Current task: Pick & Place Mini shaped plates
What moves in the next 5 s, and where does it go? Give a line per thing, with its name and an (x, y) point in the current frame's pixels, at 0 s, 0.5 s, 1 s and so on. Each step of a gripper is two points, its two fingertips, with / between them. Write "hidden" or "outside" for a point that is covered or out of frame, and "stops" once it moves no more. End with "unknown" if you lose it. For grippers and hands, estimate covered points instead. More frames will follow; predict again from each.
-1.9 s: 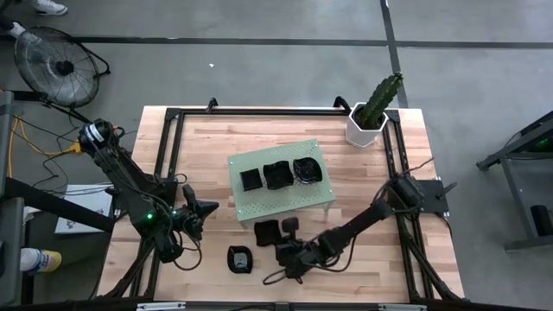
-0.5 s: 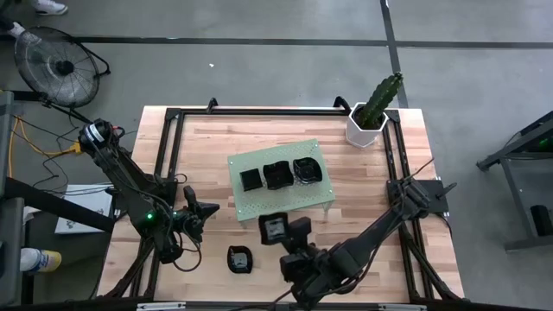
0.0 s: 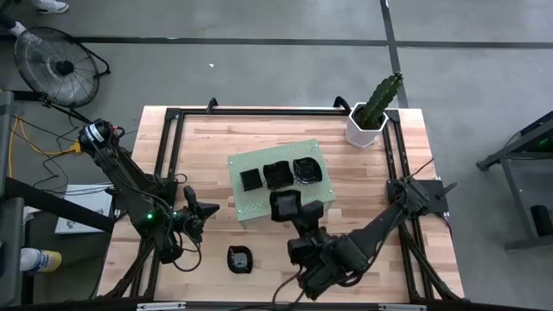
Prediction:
black square mini plate: (285, 206) (288, 180) (291, 159) (284, 160) (280, 164) (283, 170) (278, 167) (278, 169) (278, 171) stops
robot's right gripper: (294, 217)/(294, 217) (296, 191)/(296, 191) (300, 171)/(300, 171) (291, 172)/(291, 172) (291, 175)/(291, 175) (294, 181)/(294, 181) (289, 179)/(289, 179) (285, 179)/(285, 179) (288, 180)/(288, 180) stops

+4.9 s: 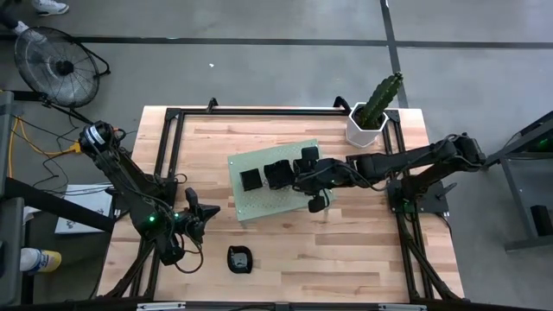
robot's left gripper: (220, 208)/(220, 209) (220, 208)/(220, 209) (222, 212)/(222, 214) (224, 248)/(223, 249) (225, 264)/(224, 265) (236, 272)/(232, 277) (240, 267)/(233, 272) (238, 262)/(231, 267) (235, 260)/(230, 264) stops
robot's right gripper: (290, 183)/(289, 178) (289, 193)/(288, 181) (299, 223)/(298, 213) (311, 248)/(309, 238) (316, 257)/(314, 247) stops

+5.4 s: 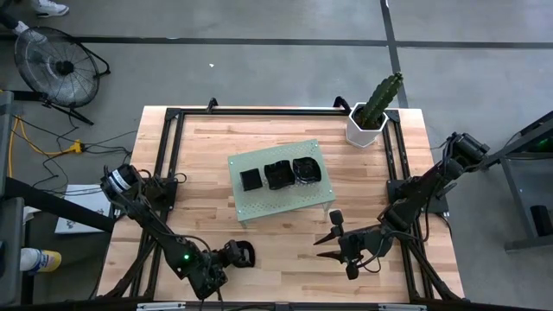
black rounded mini plate: (243, 254) (252, 255) (259, 251) (264, 243) (266, 234) (269, 227) stops
robot's left gripper: (236, 260)/(236, 260) (245, 261)/(245, 261) (252, 256)/(252, 256) (258, 243)/(258, 243) (263, 230)/(263, 230) (264, 227)/(264, 227) (264, 228)/(264, 228) (263, 227)/(263, 227) (263, 225)/(263, 225) (265, 228)/(263, 227) (265, 231)/(261, 228)
robot's right gripper: (317, 256)/(314, 246) (313, 256)/(311, 246) (297, 248)/(298, 238) (282, 246)/(284, 236) (280, 240)/(284, 231) (285, 236)/(289, 227) (279, 232)/(283, 223) (279, 229)/(281, 225) (279, 225)/(280, 223) stops

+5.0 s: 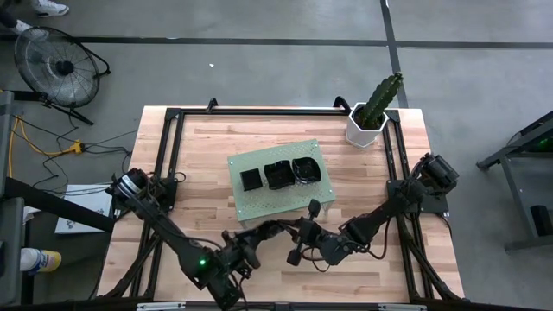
black rounded mini plate: (269, 228) (276, 227) (284, 225) (289, 224) (289, 224) (289, 225) (288, 225) (288, 226) (288, 225) (291, 223) (302, 207)
robot's left gripper: (265, 231)/(261, 228) (256, 239)/(253, 236) (233, 221)/(232, 222) (204, 198)/(204, 198) (195, 199)/(195, 199) (188, 227)/(188, 227) (194, 249)/(194, 249) (199, 210)/(199, 210) (204, 197)/(204, 197) (210, 198)/(210, 198) (214, 191)/(214, 191)
robot's right gripper: (278, 222)/(278, 222) (284, 215)/(284, 215) (300, 215)/(300, 215) (301, 216)/(301, 216) (301, 216)/(301, 216) (300, 215)/(300, 215) (299, 216)/(299, 216) (299, 218)/(299, 218) (299, 216)/(299, 216) (301, 214)/(301, 214) (311, 203)/(311, 203)

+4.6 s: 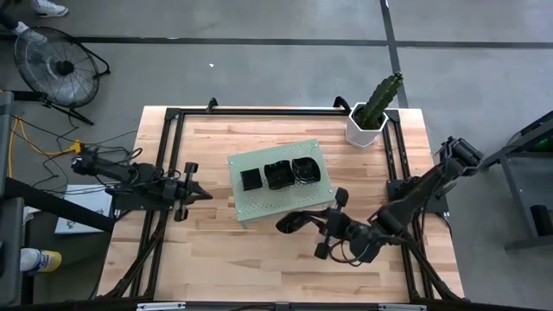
black rounded mini plate: (291, 222) (305, 203) (312, 176) (312, 168) (309, 168) (307, 170) stops
robot's left gripper: (211, 197)/(211, 197) (216, 188)/(216, 188) (218, 185)/(218, 185) (218, 180)/(218, 180) stops
robot's right gripper: (302, 213)/(302, 213) (314, 198)/(314, 198) (322, 168)/(322, 168) (318, 160)/(318, 160) (318, 160)/(318, 160) (315, 163)/(315, 163) (316, 162)/(316, 162) (316, 167)/(316, 167) (315, 167)/(317, 166) (317, 168)/(320, 165) (348, 159)/(349, 156)

